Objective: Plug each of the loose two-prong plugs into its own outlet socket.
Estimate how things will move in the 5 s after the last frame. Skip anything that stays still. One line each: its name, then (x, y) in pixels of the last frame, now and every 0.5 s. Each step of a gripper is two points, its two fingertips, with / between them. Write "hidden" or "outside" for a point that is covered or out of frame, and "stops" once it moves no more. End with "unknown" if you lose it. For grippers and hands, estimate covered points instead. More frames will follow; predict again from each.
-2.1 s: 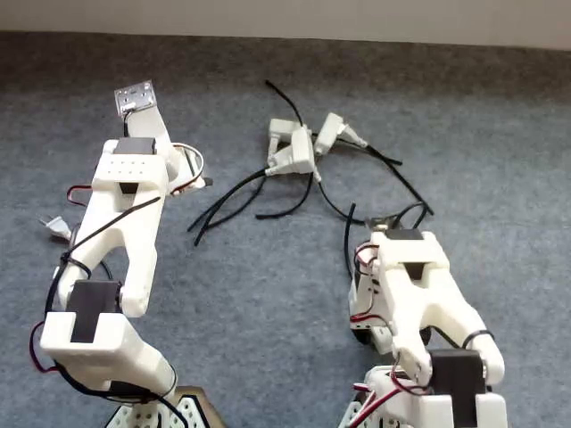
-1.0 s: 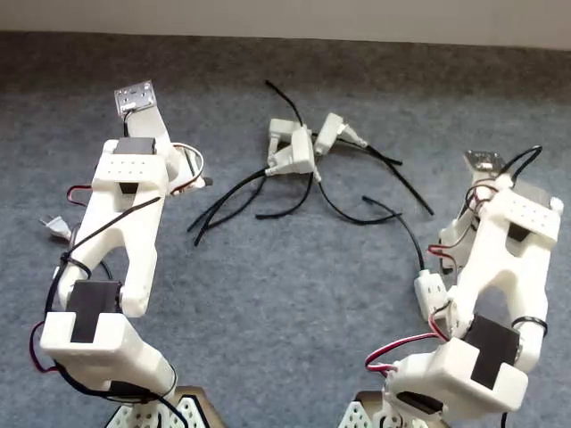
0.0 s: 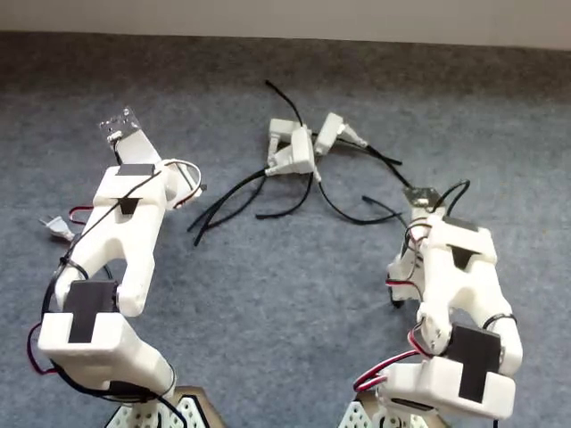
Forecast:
white outlet socket with black cord: hidden (434, 284) (375, 252) (364, 253) (354, 253) stops
white two-prong plug with black cord: (61, 229) (61, 229) (61, 229) (61, 229) (61, 229) hidden (61, 229) (61, 229) (62, 229) (68, 217) hidden
left gripper: (155, 213)/(207, 187) (155, 213)/(207, 187) (155, 213)/(207, 186) (155, 213)/(207, 185) (155, 212)/(207, 184) (93, 175)/(150, 145) (43, 232)/(87, 204) (45, 237)/(89, 216) (52, 235)/(87, 219) (59, 218)/(77, 214) (109, 220)/(126, 225)
right gripper: (444, 309)/(397, 307) (446, 284)/(416, 280) (391, 247)/(363, 243) (389, 221)/(358, 219) (388, 194)/(353, 194) (433, 207)/(401, 203) (393, 225)/(362, 223) stops

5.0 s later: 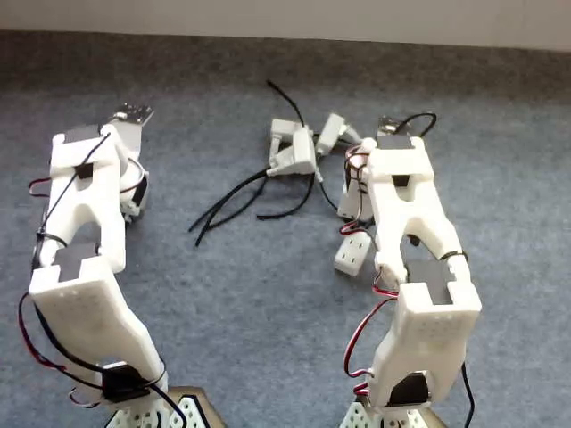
white two-prong plug with black cord: hidden hidden hidden hidden hidden hidden hidden (260, 144) (258, 167) (279, 185) (283, 188)
left gripper: (109, 220)/(126, 225) (110, 221)/(127, 225) (110, 223)/(128, 225) (123, 219)/(140, 222) (138, 214)/(154, 218) (169, 176)/(186, 181) (219, 139)/(238, 143) (255, 140)/(277, 141) (251, 163)/(274, 162) (272, 180)/(295, 182) (277, 184)/(299, 185)
right gripper: (391, 227)/(360, 226) (391, 227)/(360, 226) (391, 227)/(360, 226) (391, 227)/(360, 226) (391, 227)/(360, 226) (394, 227)/(364, 225) (400, 226)/(371, 223) (402, 224)/(373, 220) (401, 199)/(373, 196) (383, 156)/(356, 157) (346, 152)/(320, 161)

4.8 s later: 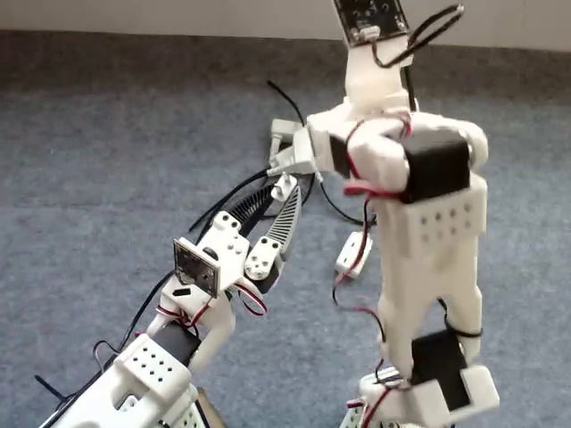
white two-prong plug with black cord: (283, 188) (283, 188) (285, 188) (288, 189) (292, 197) (295, 203) (293, 199) (291, 196) hidden hidden hidden
left gripper: (277, 184)/(299, 185) (277, 184)/(299, 185) (277, 184)/(299, 185) (282, 183)/(300, 187) (286, 191)/(303, 195) (289, 197)/(306, 201) (287, 194)/(303, 197) (288, 193)/(305, 196) (307, 202)/(324, 207) (326, 211)/(342, 217) (342, 221)/(357, 226)
right gripper: (375, 131)/(345, 136) (303, 184)/(281, 198) (301, 181)/(284, 192) (332, 172)/(317, 180) (321, 177)/(306, 185) (320, 172)/(305, 180) (364, 131)/(346, 133) (405, 114)/(385, 111) (434, 193)/(412, 187) (463, 273)/(440, 262) (482, 338)/(459, 325)

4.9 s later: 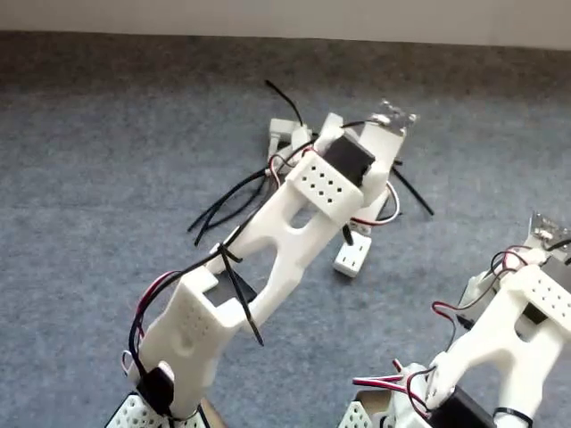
white outlet socket with black cord: (353, 254) (353, 254) (353, 254) (353, 254) (353, 254) (353, 254) (351, 255) (348, 255) (344, 256) (347, 261) (352, 269)
white two-prong plug with black cord: hidden (351, 228) hidden hidden hidden hidden hidden hidden (327, 250) (338, 270) (353, 295)
left gripper: (342, 218)/(357, 226) (342, 233)/(357, 228) (339, 249)/(351, 239) (340, 254)/(350, 243) (341, 254)/(352, 243) (341, 254)/(352, 243) (336, 253)/(348, 243) (328, 252)/(342, 244) (320, 251)/(336, 245) (314, 244)/(339, 254) (308, 236)/(343, 265)
right gripper: (486, 336)/(462, 322) (466, 345)/(445, 335) (464, 348)/(444, 338) stops

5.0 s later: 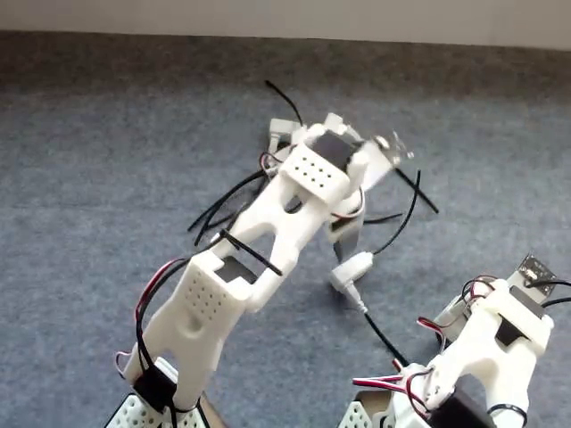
white outlet socket with black cord: (352, 269) (352, 269) (349, 265) (332, 227) (291, 139) (251, 121) (236, 114) stops
white two-prong plug with black cord: (353, 295) (353, 295) (351, 291) (342, 247) (337, 138) hidden hidden (258, 111) stops
left gripper: (308, 236)/(343, 265) (328, 256)/(365, 284) (335, 257)/(363, 283) (322, 222)/(340, 232) (280, 137)/(302, 141) (241, 121)/(264, 124) (216, 86)/(266, 87) (186, 82)/(266, 91) (123, 177)/(217, 199) (123, 225)/(212, 250) (168, 229)/(238, 250)
right gripper: (461, 350)/(442, 342) (461, 350)/(442, 342) (461, 350)/(442, 342) (461, 350)/(442, 342) (461, 350)/(442, 342) (461, 350)/(442, 342) (456, 338)/(437, 330) (452, 296)/(433, 290) (446, 236)/(427, 231) (434, 227)/(415, 223) (422, 246)/(402, 243)

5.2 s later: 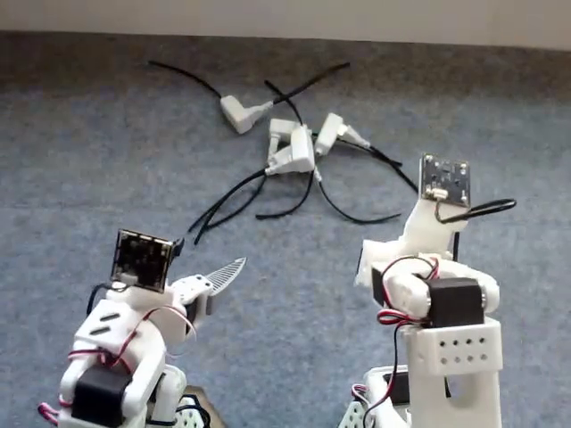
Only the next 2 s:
left gripper: (184, 238)/(246, 258) (165, 269)/(222, 268) (162, 291)/(217, 291) (162, 300)/(216, 300) (162, 300)/(216, 300)
right gripper: (414, 252)/(394, 250) (403, 292)/(385, 291) (405, 315)/(387, 313) (406, 318)/(388, 317) (406, 320)/(388, 320)

